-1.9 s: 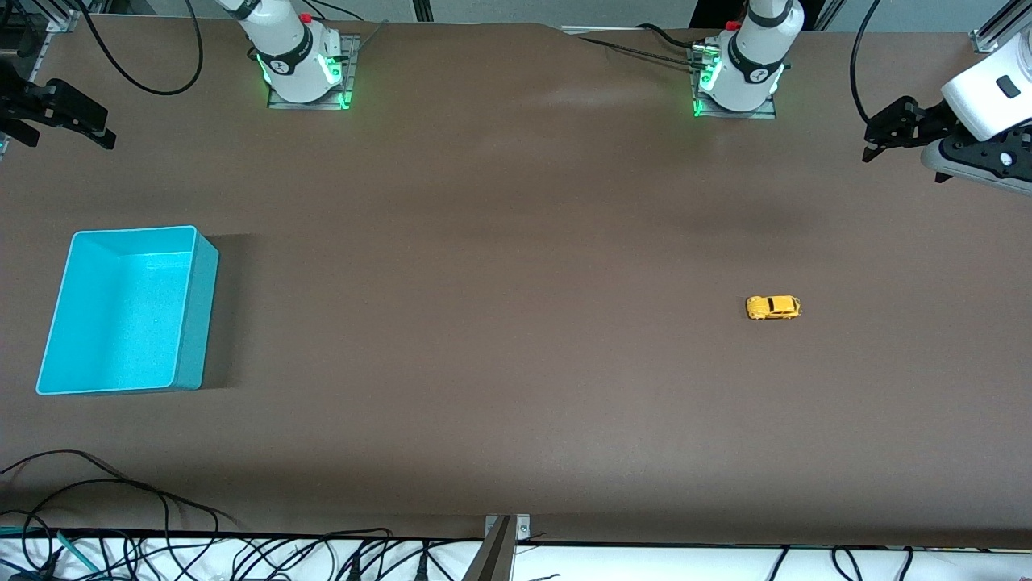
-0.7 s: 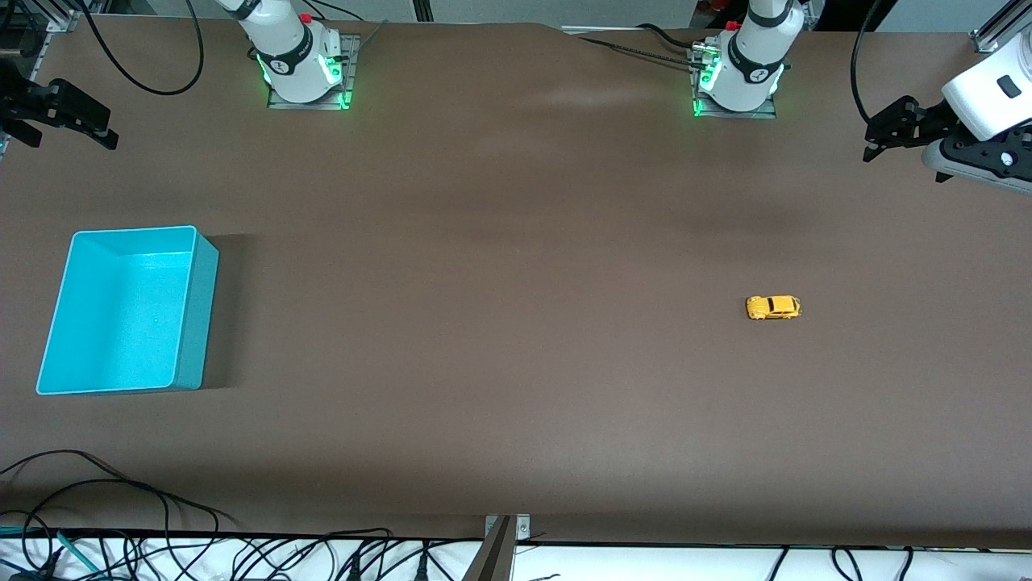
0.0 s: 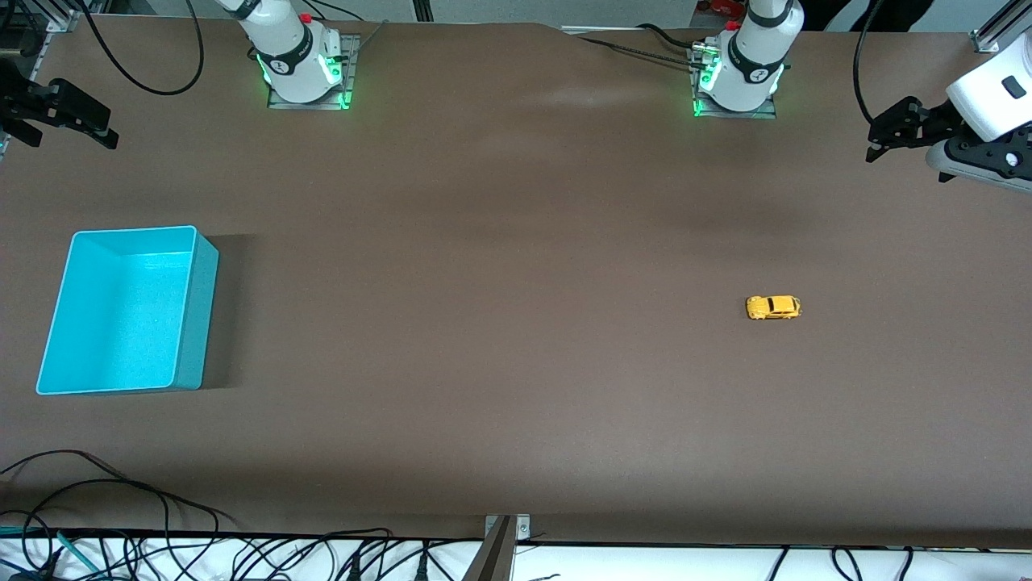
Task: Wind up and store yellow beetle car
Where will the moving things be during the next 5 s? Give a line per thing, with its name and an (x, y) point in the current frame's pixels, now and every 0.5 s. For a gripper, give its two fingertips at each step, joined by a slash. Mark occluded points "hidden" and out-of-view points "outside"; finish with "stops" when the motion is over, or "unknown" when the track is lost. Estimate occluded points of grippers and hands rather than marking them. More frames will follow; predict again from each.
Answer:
robot's left gripper: (872, 155)/(938, 174) (872, 160)/(939, 169) (872, 162)/(939, 167) (871, 162)/(938, 167) (867, 163)/(934, 168) (851, 218)/(911, 222) (830, 251)/(884, 253) (792, 274)/(839, 274) (777, 277)/(821, 287) (779, 265)/(809, 299) (786, 276)/(790, 316)

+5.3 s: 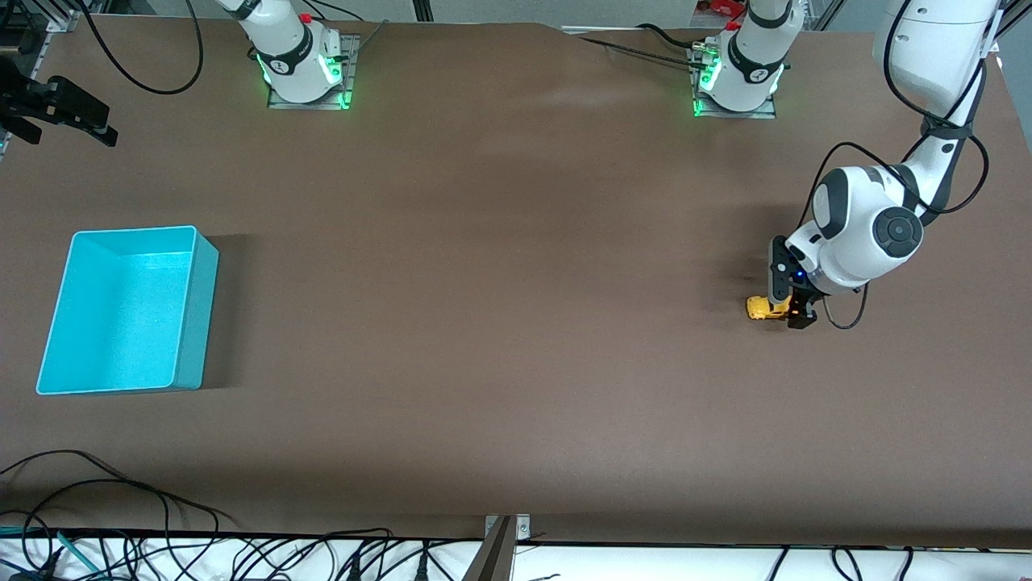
yellow toy beetle car: (772, 307) (772, 307) (773, 307) (780, 307) (803, 306) (809, 305) (778, 303) (680, 299) (609, 296) (556, 294) (556, 294)
robot's left gripper: (782, 279)/(783, 318) (775, 283)/(777, 315) (776, 297)/(777, 314) (783, 296)/(785, 314) (806, 296)/(809, 313) (821, 295)/(824, 313) (823, 291)/(829, 331) stops
robot's right gripper: (40, 137)/(111, 140) (40, 137)/(111, 140) (40, 137)/(111, 140) (41, 137)/(112, 140) (41, 137)/(112, 140) (41, 137)/(112, 140) (41, 137)/(112, 140) (41, 137)/(112, 140) (43, 137)/(114, 139) (159, 139)/(226, 145) (299, 164)/(354, 185)

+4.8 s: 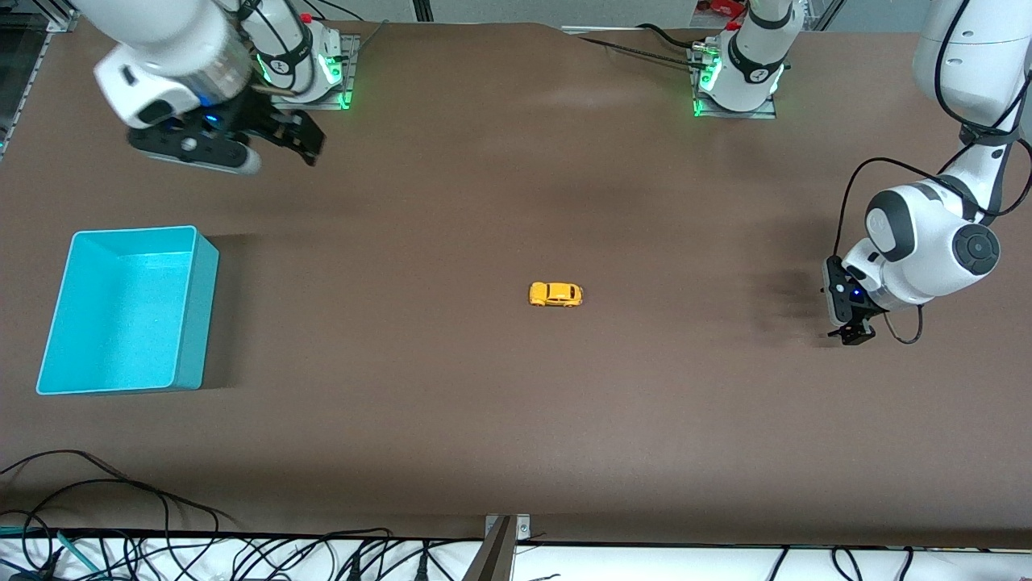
yellow toy beetle car: (556, 294) (556, 294) (556, 294) (556, 294) (556, 294) (556, 294) (557, 293) (556, 292) (544, 296) (478, 318) (372, 338)
robot's left gripper: (825, 294)/(831, 334) (828, 296)/(836, 337) (835, 297)/(844, 338) (863, 292)/(878, 335) (861, 288)/(875, 330) (862, 288)/(876, 331) (864, 289)/(878, 331) (880, 285)/(897, 329) (891, 252)/(920, 298) (893, 204)/(937, 250) (859, 152)/(922, 176)
robot's right gripper: (248, 148)/(310, 161) (382, 181)/(425, 213) (499, 229)/(518, 271) (543, 259)/(551, 300) (543, 270)/(549, 308) (550, 274)/(555, 312) (559, 279)/(562, 304) (561, 285)/(564, 303) (548, 288)/(554, 307) (483, 303)/(494, 322) (364, 333)/(376, 353)

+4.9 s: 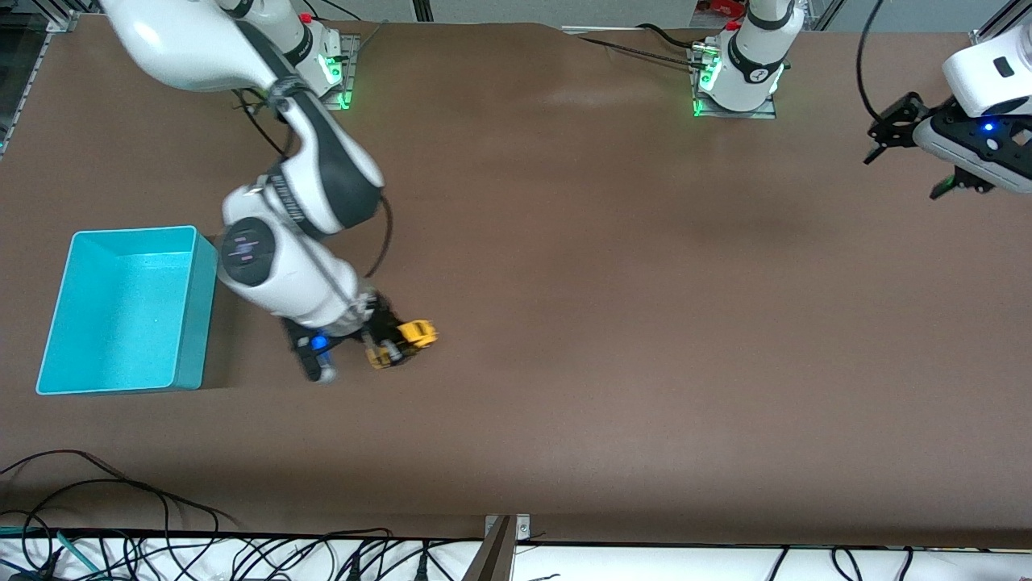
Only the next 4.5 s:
yellow toy beetle car: (403, 342) (280, 324) (176, 301) (135, 278) (130, 269) (152, 274) stops
robot's left gripper: (870, 159)/(930, 191) (848, 140)/(913, 155) stops
robot's right gripper: (399, 331)/(411, 351) (257, 322)/(272, 341) (170, 291)/(188, 307) (124, 267)/(143, 279) (121, 259)/(139, 266) (142, 266)/(159, 271) (107, 265)/(141, 276) (74, 257)/(125, 263) (64, 214)/(125, 216) (48, 187)/(113, 185)

